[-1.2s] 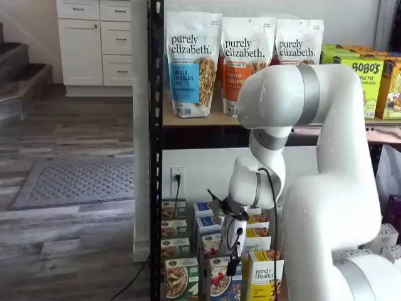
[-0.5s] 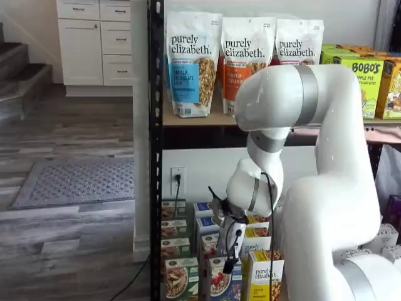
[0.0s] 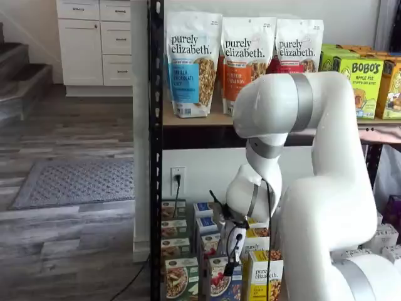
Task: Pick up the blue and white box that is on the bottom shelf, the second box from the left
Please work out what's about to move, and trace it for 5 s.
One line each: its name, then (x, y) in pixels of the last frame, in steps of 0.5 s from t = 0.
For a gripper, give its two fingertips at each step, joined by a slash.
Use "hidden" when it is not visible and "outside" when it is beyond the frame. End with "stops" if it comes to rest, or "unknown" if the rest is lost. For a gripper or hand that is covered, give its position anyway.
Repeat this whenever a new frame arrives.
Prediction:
robot gripper: (227, 275)/(224, 261) (227, 275)/(224, 261) (226, 276)/(223, 261) (226, 278)/(223, 263) (228, 282)/(225, 267) (228, 284)/(226, 270) (228, 284)/(225, 273) (227, 283)/(225, 276) stops

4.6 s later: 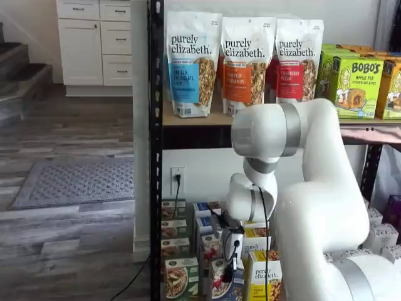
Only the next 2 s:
blue and white oatmeal box: (226, 283) (228, 286) (230, 288) (232, 290) (237, 278)
robot gripper: (227, 282)/(225, 275) (229, 284)/(227, 277) (231, 287)/(229, 279) (233, 289)/(231, 282) (238, 273)/(236, 266)

